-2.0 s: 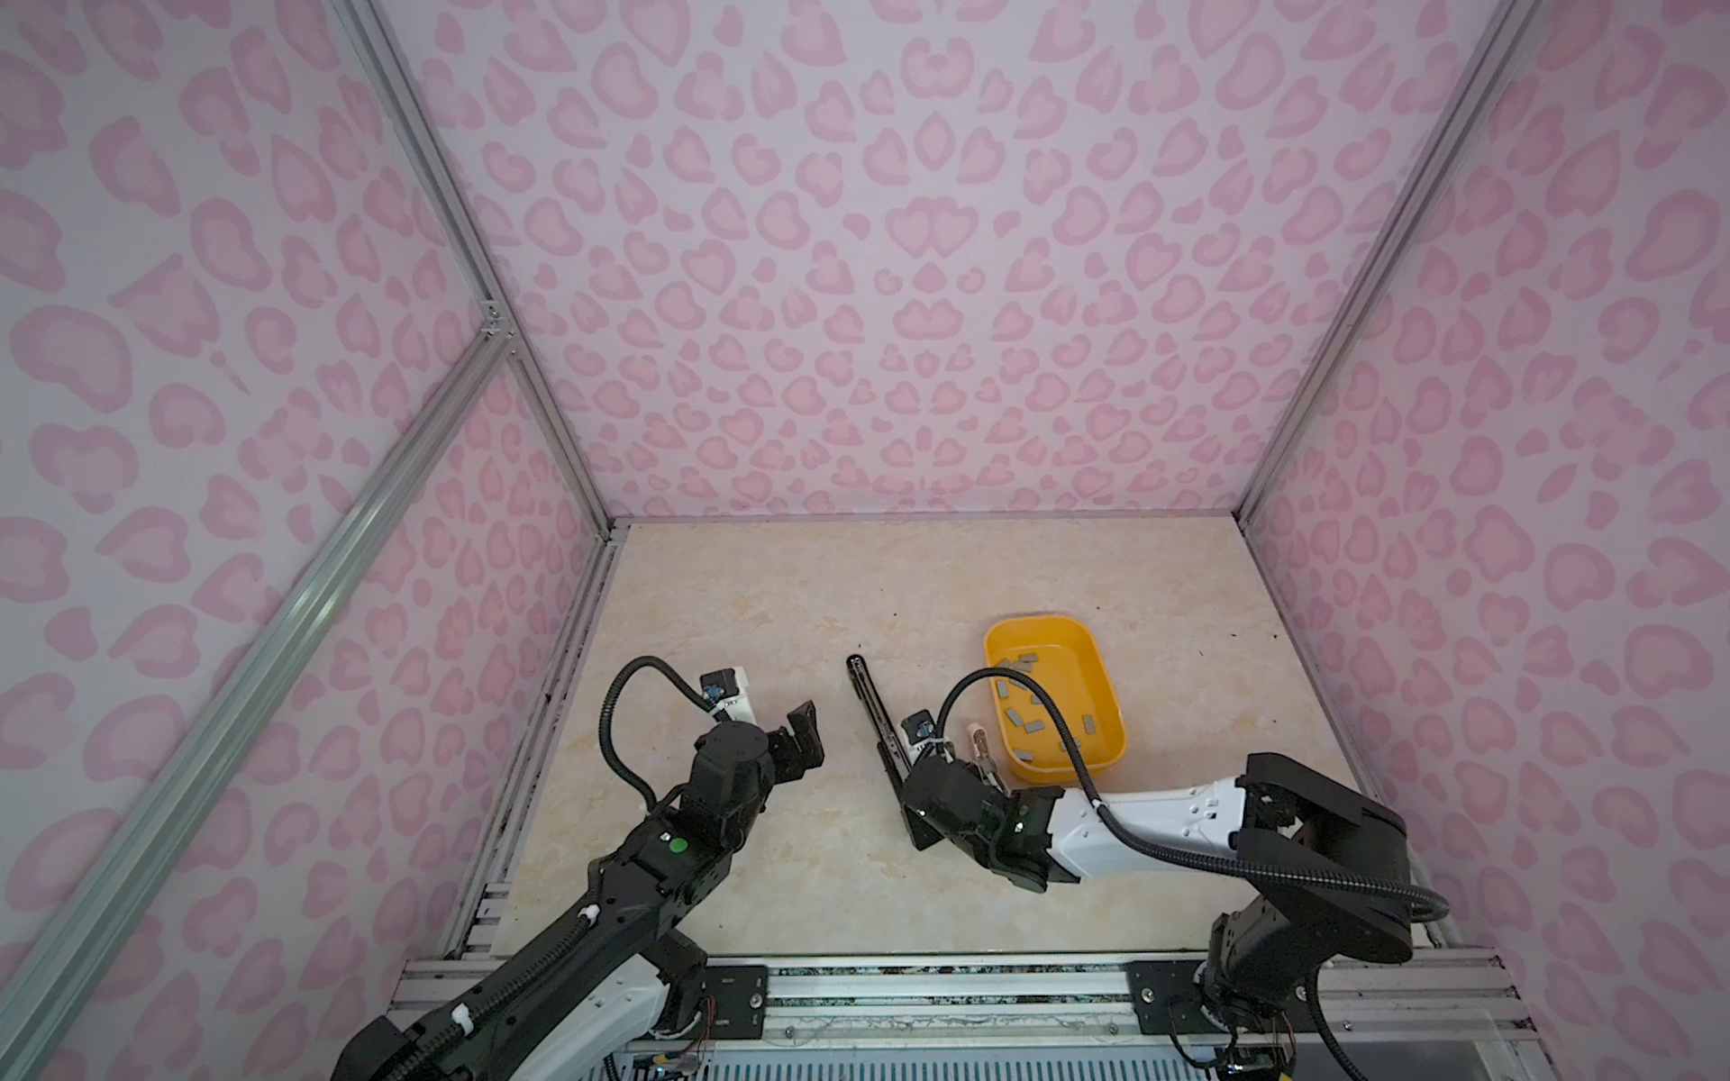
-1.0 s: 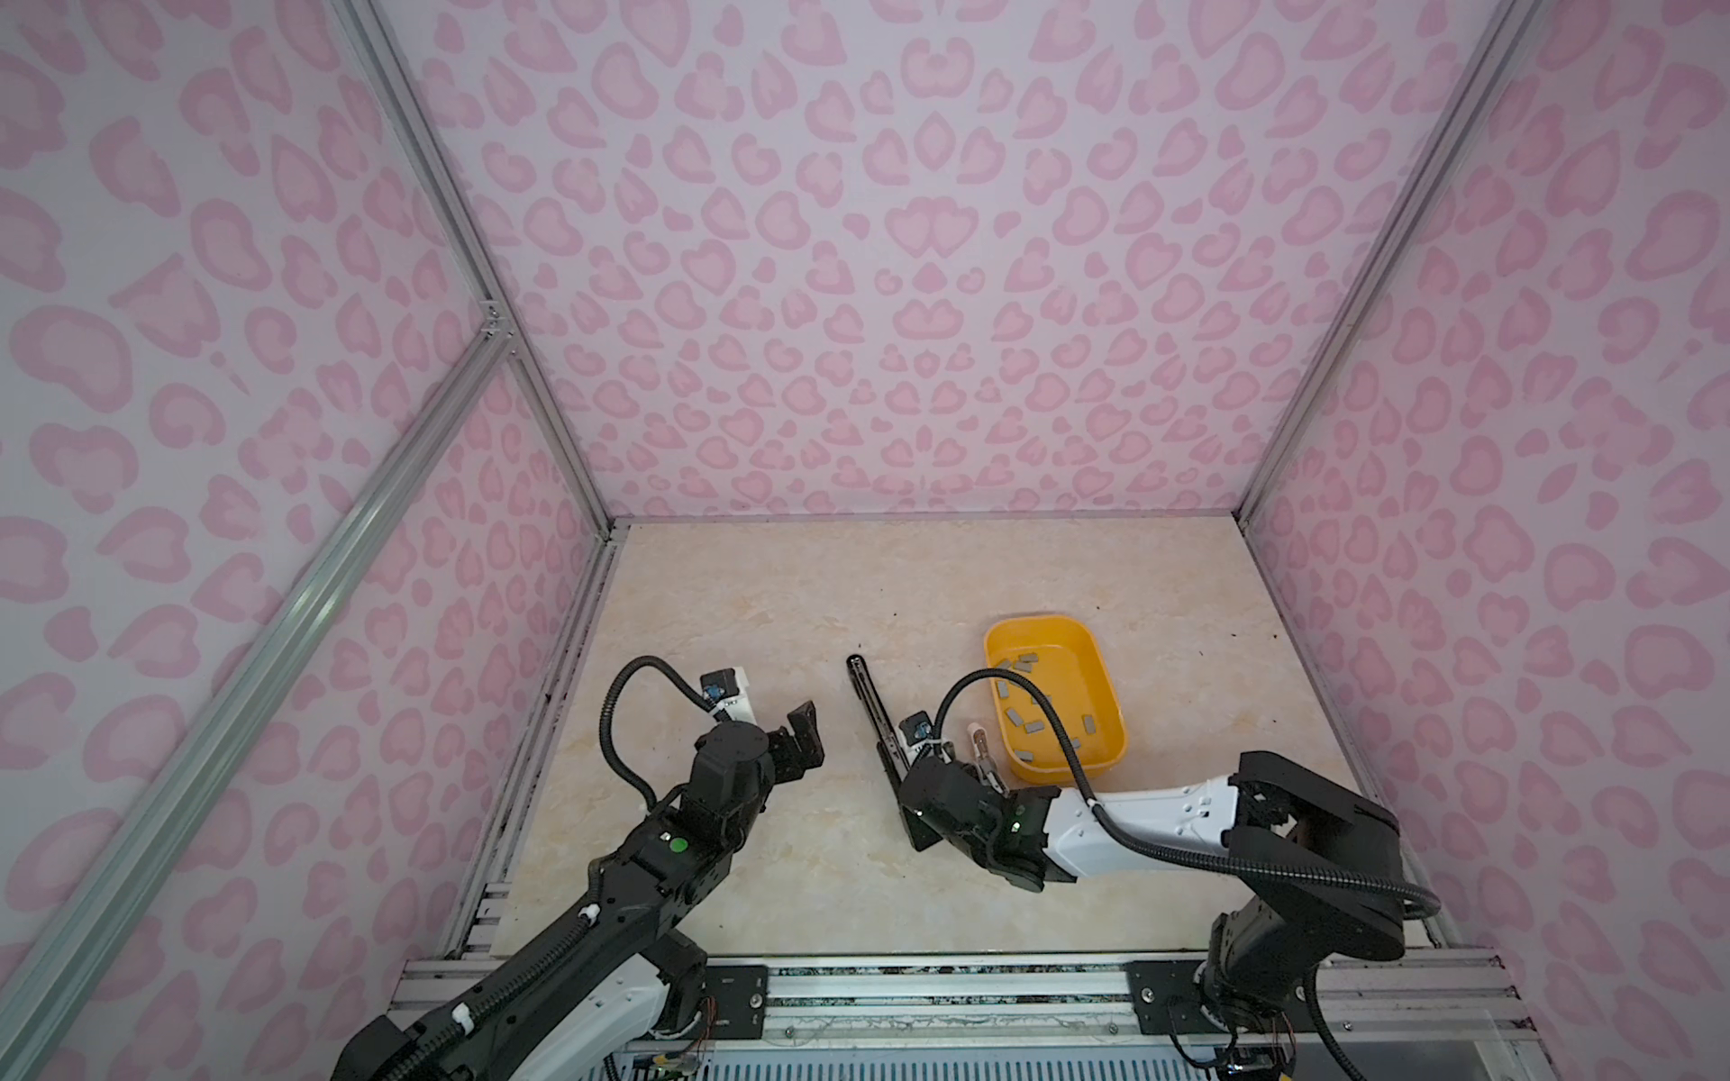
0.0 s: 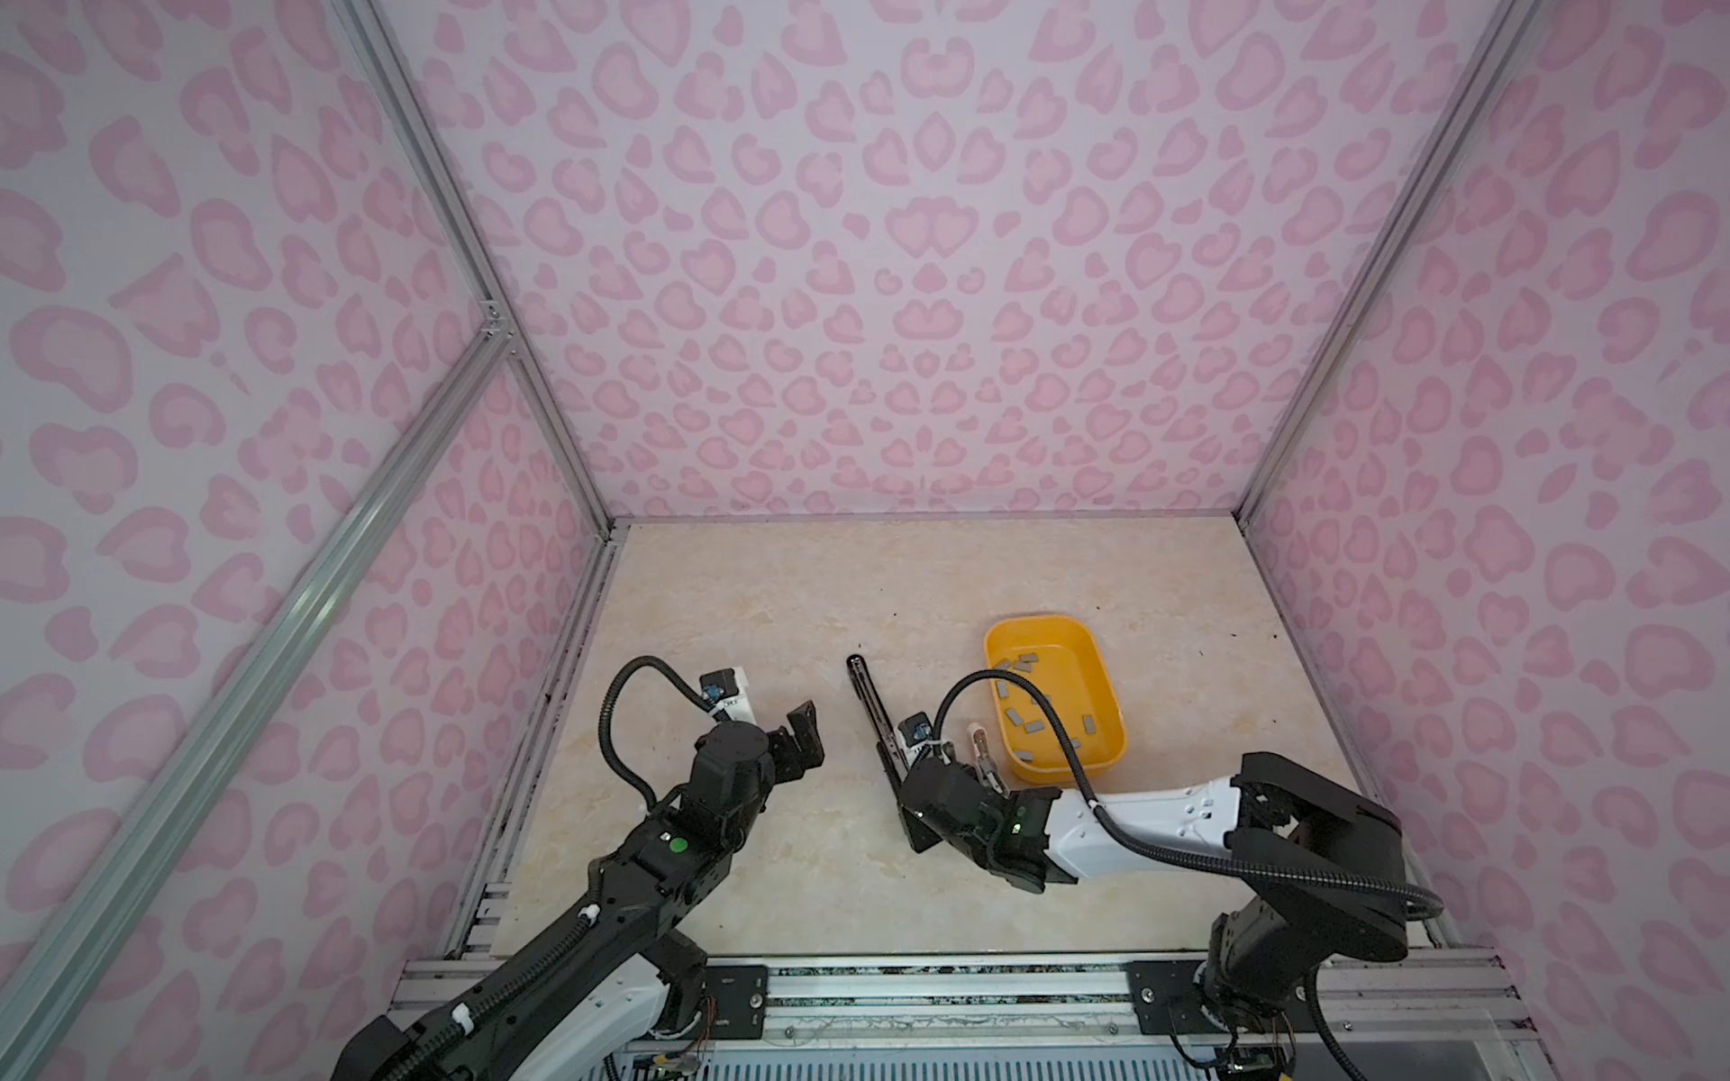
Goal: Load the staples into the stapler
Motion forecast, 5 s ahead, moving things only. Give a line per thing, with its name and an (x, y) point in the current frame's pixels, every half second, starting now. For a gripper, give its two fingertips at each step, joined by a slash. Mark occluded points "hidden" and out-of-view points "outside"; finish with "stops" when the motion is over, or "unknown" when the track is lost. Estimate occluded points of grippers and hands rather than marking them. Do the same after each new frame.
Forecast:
robot's left gripper: (746, 720)/(811, 705) (746, 720)/(811, 705) (746, 720)/(811, 705) (747, 721)/(811, 705) (747, 721)/(811, 706) (747, 721)/(811, 706) (764, 725)/(827, 712) (754, 720)/(819, 713) (785, 706)/(848, 701) stops
robot's right gripper: (906, 786)/(910, 783) (907, 788)/(911, 786) (910, 793)/(914, 791) (911, 793)/(915, 791) (910, 796)/(921, 791) (913, 788)/(932, 779) (1026, 705)/(1055, 702) (1051, 658)/(1072, 659) (1022, 664)/(1044, 662) (1009, 679)/(1028, 677) (1011, 684)/(1026, 680)

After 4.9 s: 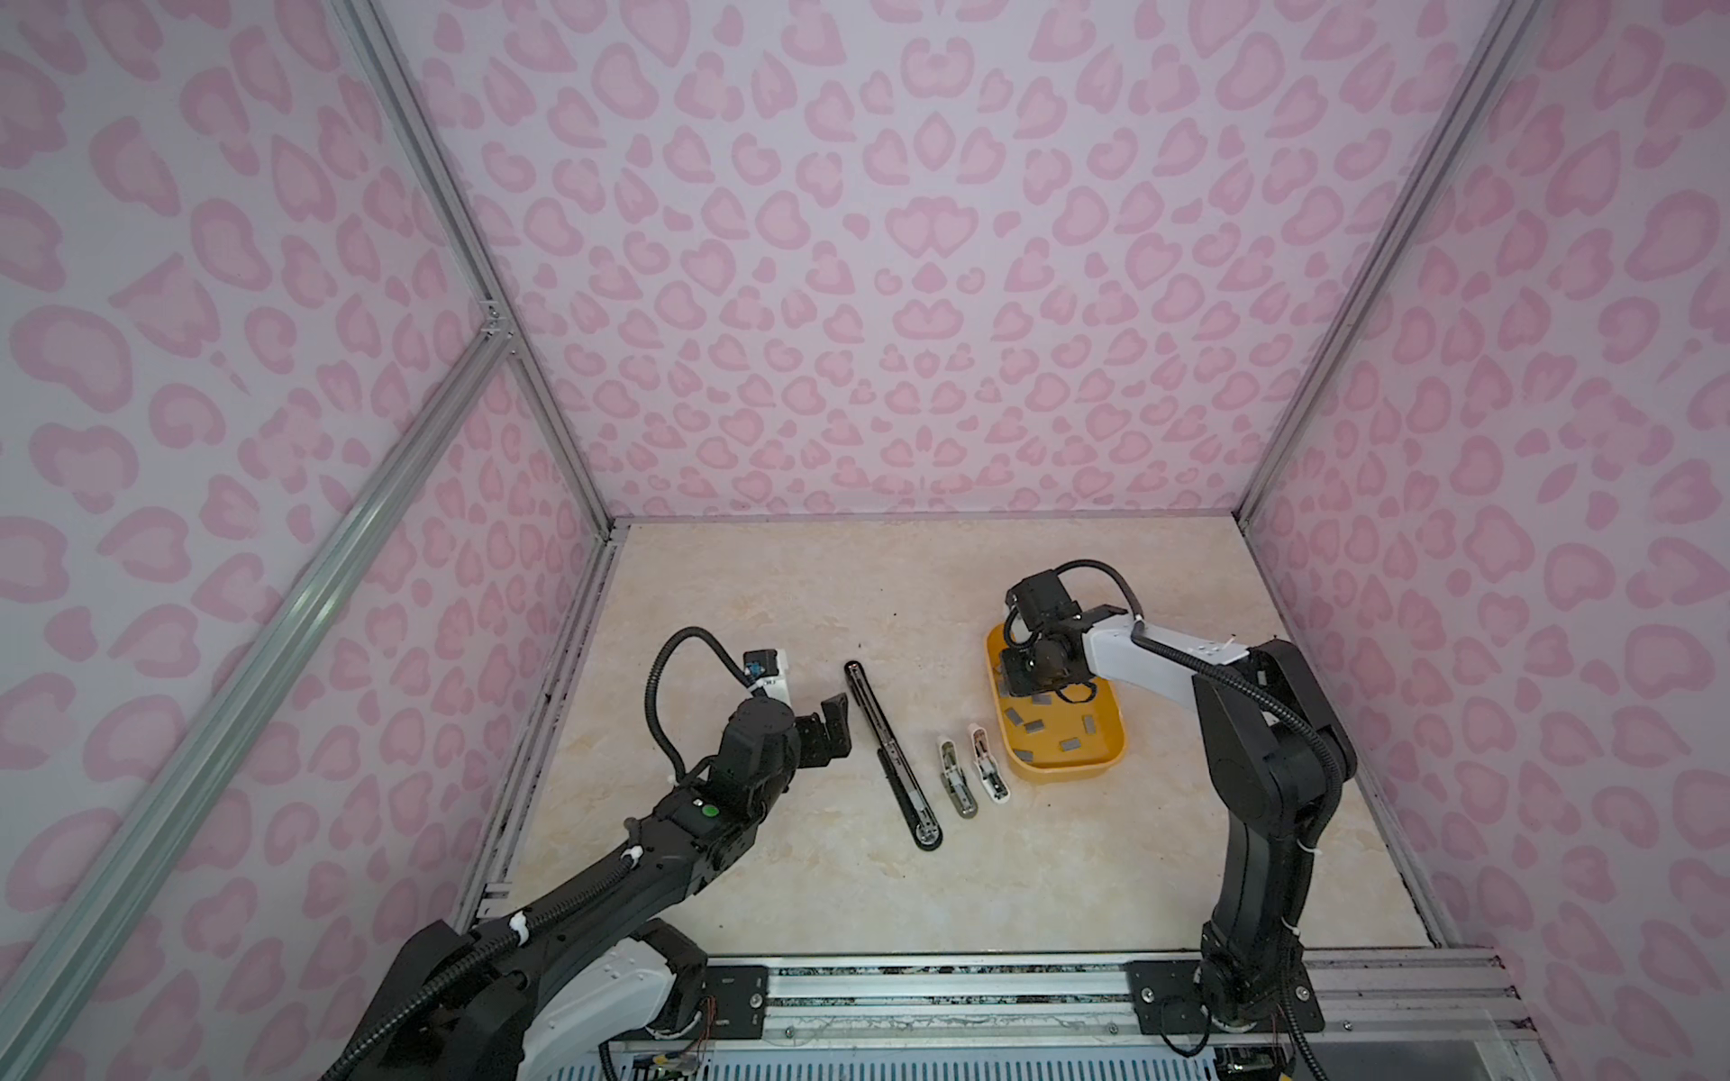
robot's right gripper: (1008, 682)/(1025, 678) (1010, 680)/(1023, 677) (1009, 676)/(1020, 673) (1015, 680)/(1021, 679) (1012, 674)/(1016, 672) (991, 738)/(995, 736) (957, 772)/(962, 770) stops

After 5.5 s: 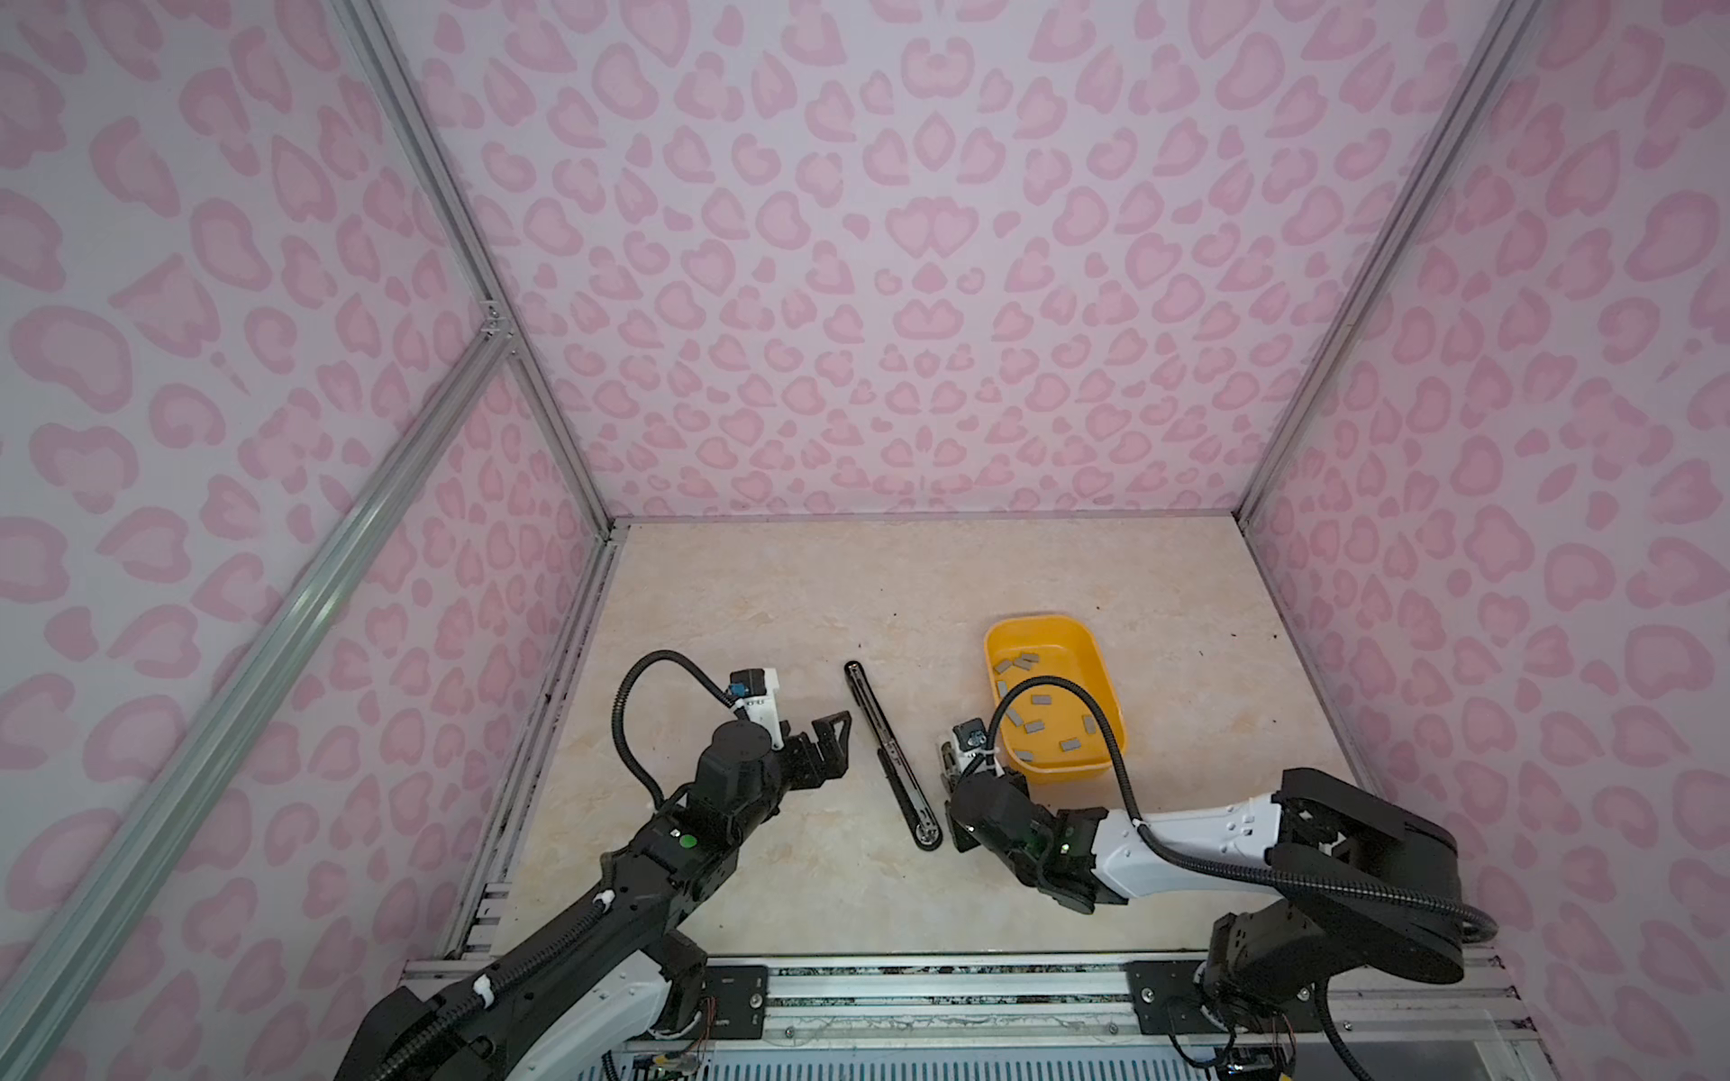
robot's right gripper: (955, 778)/(959, 776) (956, 779)/(961, 778) (959, 783)/(963, 781) (960, 788)/(965, 786) (954, 785)/(970, 779) (957, 775)/(967, 772) (965, 784)/(972, 782) (972, 746)/(985, 743) (1056, 654)/(1071, 653) (1045, 671)/(1061, 670) (1033, 694)/(1055, 692)

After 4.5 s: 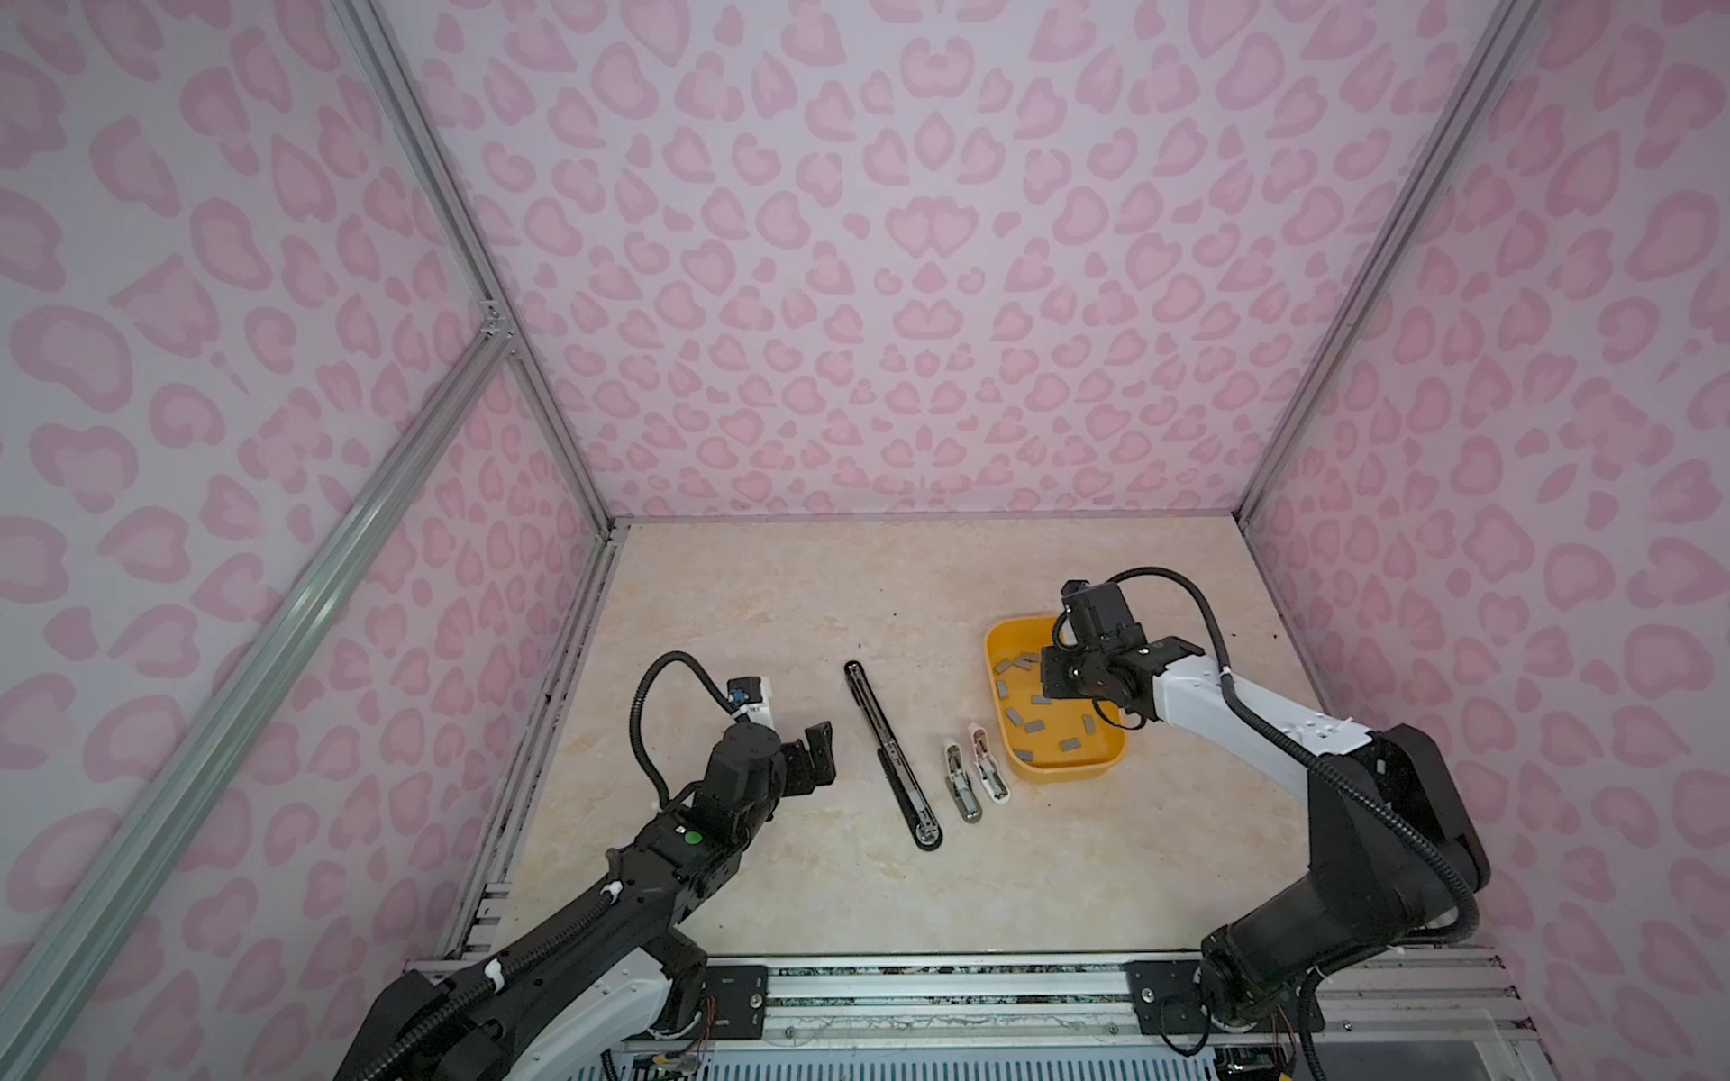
robot's right gripper: (1044, 671)/(1060, 671) (1032, 693)/(1054, 692) (1045, 698)/(1056, 697) (1047, 701)/(1053, 701) (1040, 690)/(1047, 689) (1026, 680)/(1044, 679) (1016, 688)/(1041, 685) (1023, 688)/(1034, 687) (1026, 687)/(1032, 687) (1034, 680)/(1039, 680) (1007, 707)/(1012, 706)

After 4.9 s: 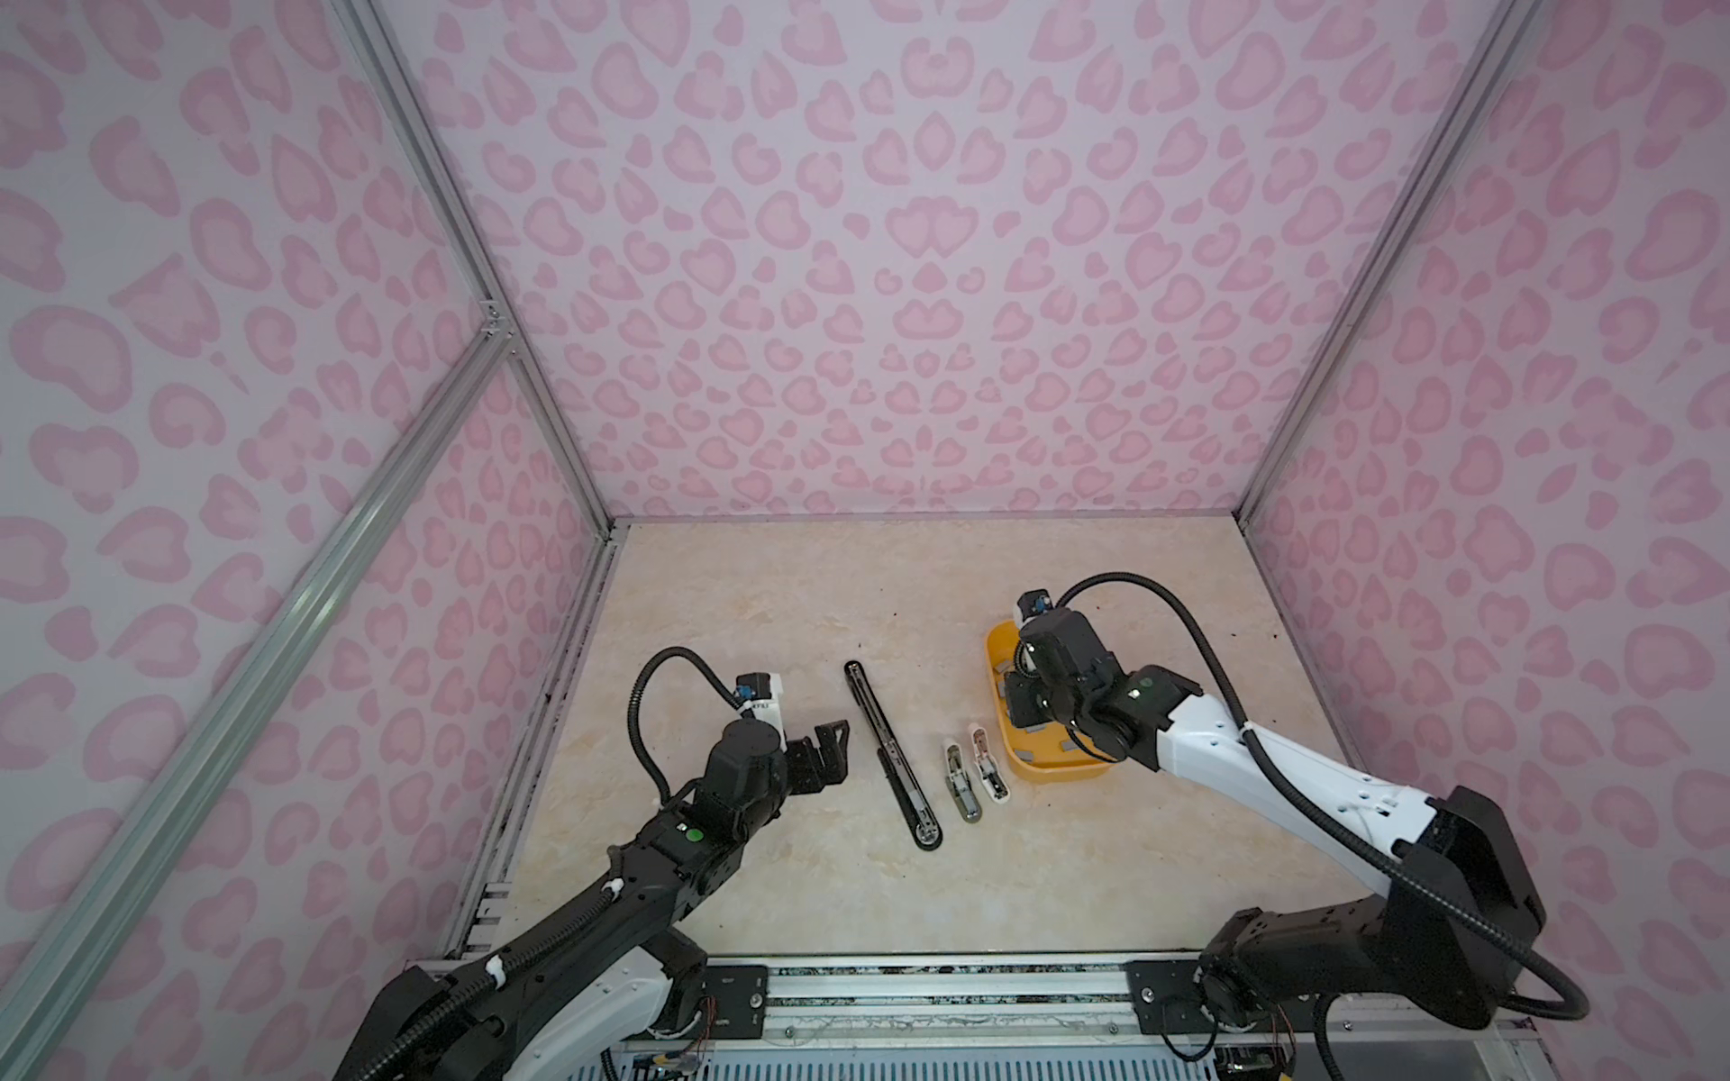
robot's right gripper: (1016, 680)/(1021, 679) (985, 767)/(989, 765) (966, 778)/(970, 775) (966, 768)/(970, 766) (970, 761)/(974, 759) (1001, 758)/(1006, 756) (1012, 756)/(1016, 755) (987, 764)/(992, 762) stops

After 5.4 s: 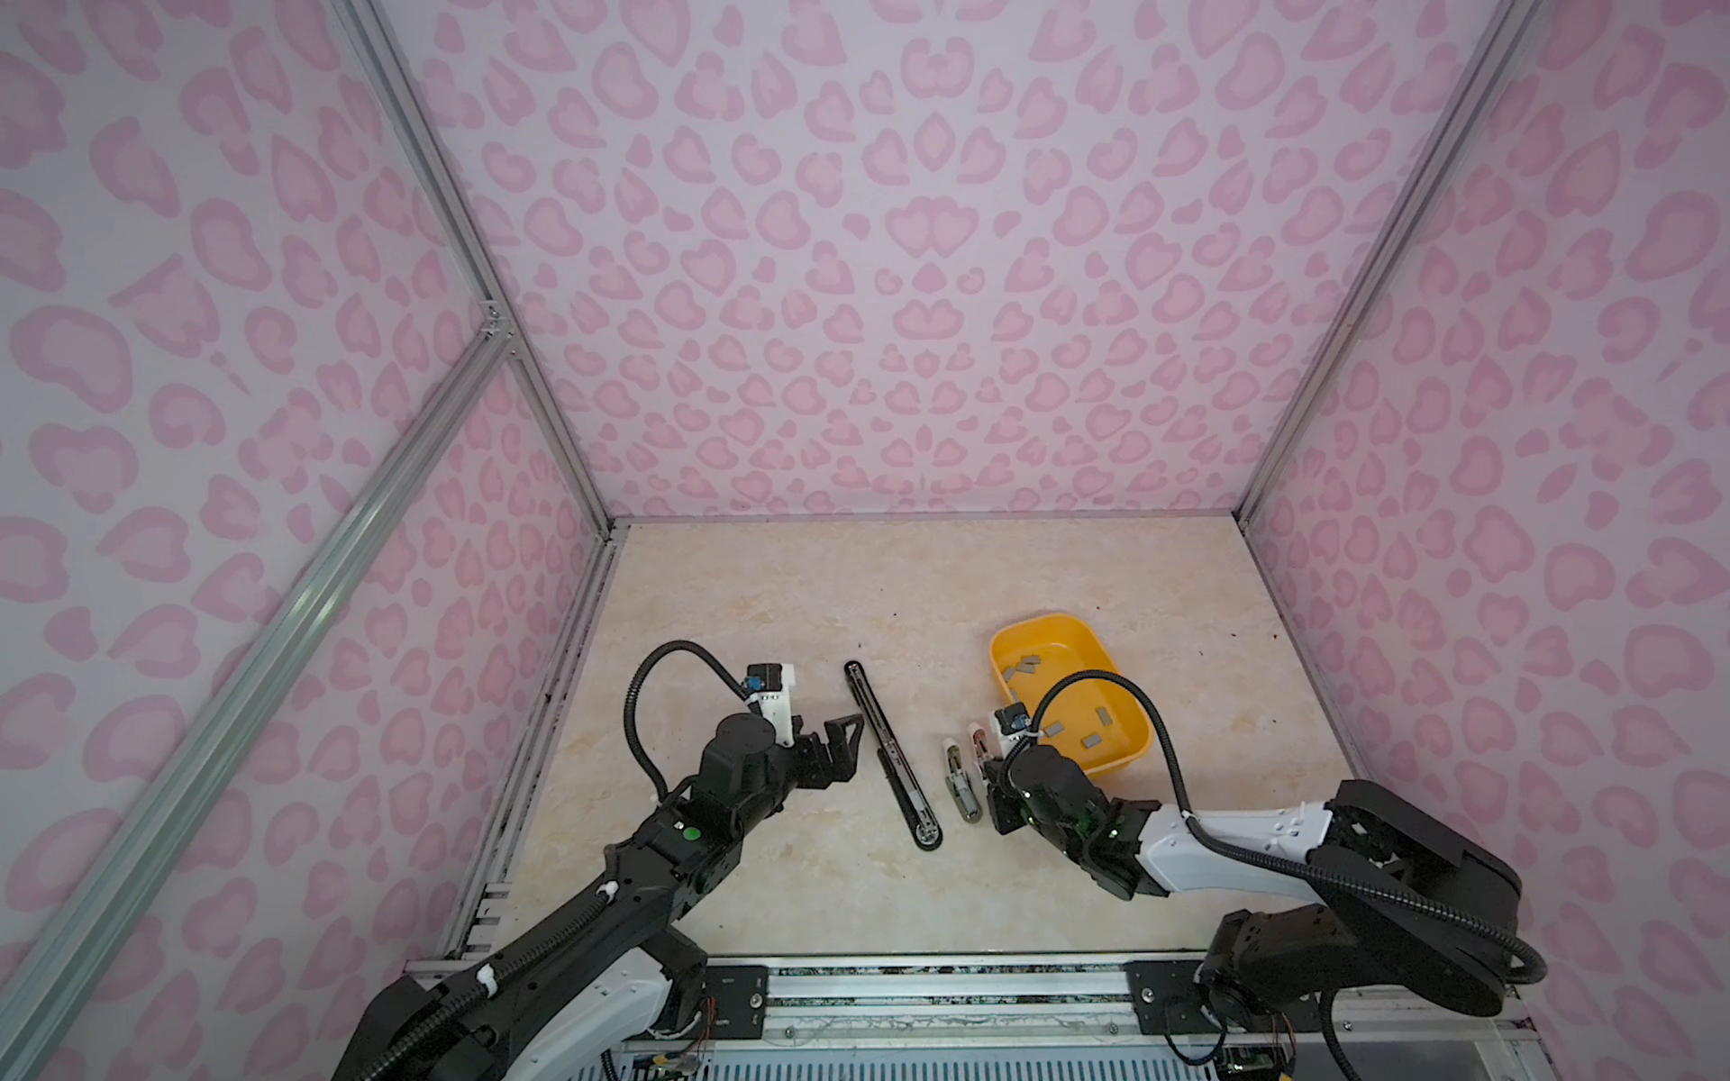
robot's left gripper: (803, 719)/(861, 719) (803, 719)/(861, 719) (803, 719)/(861, 719) (803, 719)/(861, 719) (802, 719)/(861, 719) (816, 684)/(867, 662) (816, 710)/(862, 679) (793, 724)/(842, 683) (785, 739)/(844, 718) (795, 740)/(855, 728) (793, 745)/(853, 734)
robot's right gripper: (988, 766)/(992, 764) (987, 768)/(991, 766) (990, 772)/(994, 770) (992, 778)/(996, 777) (984, 778)/(1006, 769) (978, 763)/(1001, 753) (963, 766)/(986, 756) (950, 766)/(974, 755) (920, 809)/(947, 788) (905, 830)/(931, 809) (904, 819)/(921, 806)

